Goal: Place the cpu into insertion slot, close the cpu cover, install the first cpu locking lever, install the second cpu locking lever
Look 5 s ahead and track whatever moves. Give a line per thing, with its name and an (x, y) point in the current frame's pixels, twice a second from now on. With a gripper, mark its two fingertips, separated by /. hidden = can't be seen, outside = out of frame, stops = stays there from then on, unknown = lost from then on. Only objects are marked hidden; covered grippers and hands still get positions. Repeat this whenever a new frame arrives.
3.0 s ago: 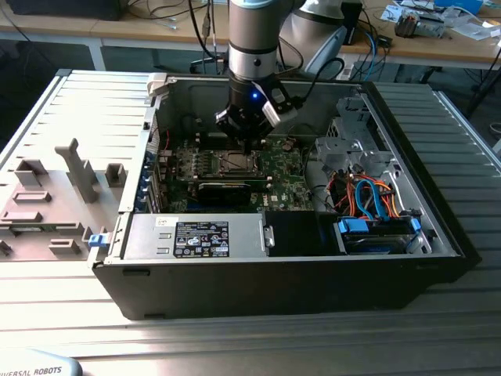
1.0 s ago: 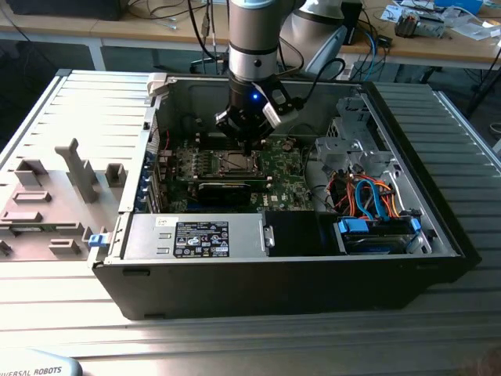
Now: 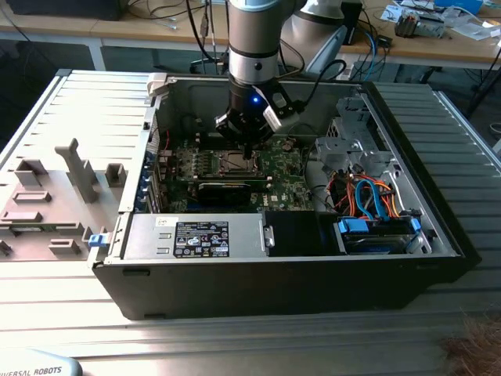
gripper: (248, 157)/(248, 157) (248, 155)/(248, 155) (248, 151)/(247, 151) (247, 147)/(247, 147) (248, 149)/(247, 149) (249, 153)/(248, 153) (249, 156)/(249, 156) (249, 160)/(249, 160) (249, 164)/(249, 164) (248, 167)/(247, 167) (243, 167)/(243, 167)

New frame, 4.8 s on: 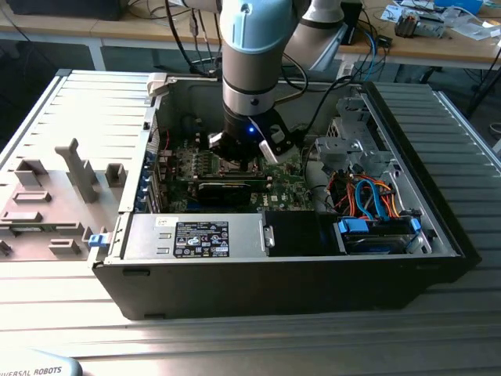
gripper: (245, 168)/(245, 168) (240, 168)/(240, 168) (237, 169)/(236, 169) (232, 171)/(232, 171) (224, 174)/(223, 174) (219, 175)/(219, 175) stops

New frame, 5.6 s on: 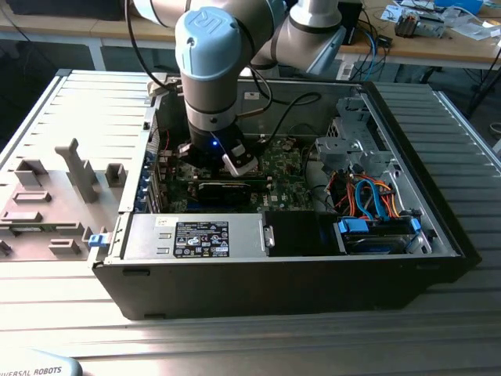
gripper: (217, 174)/(217, 174) (217, 174)/(217, 174) (217, 172)/(217, 172) (223, 173)/(223, 173) (229, 173)/(228, 173) (234, 171)/(233, 171) (237, 167)/(237, 167) (239, 164)/(239, 164) (240, 162)/(240, 162) stops

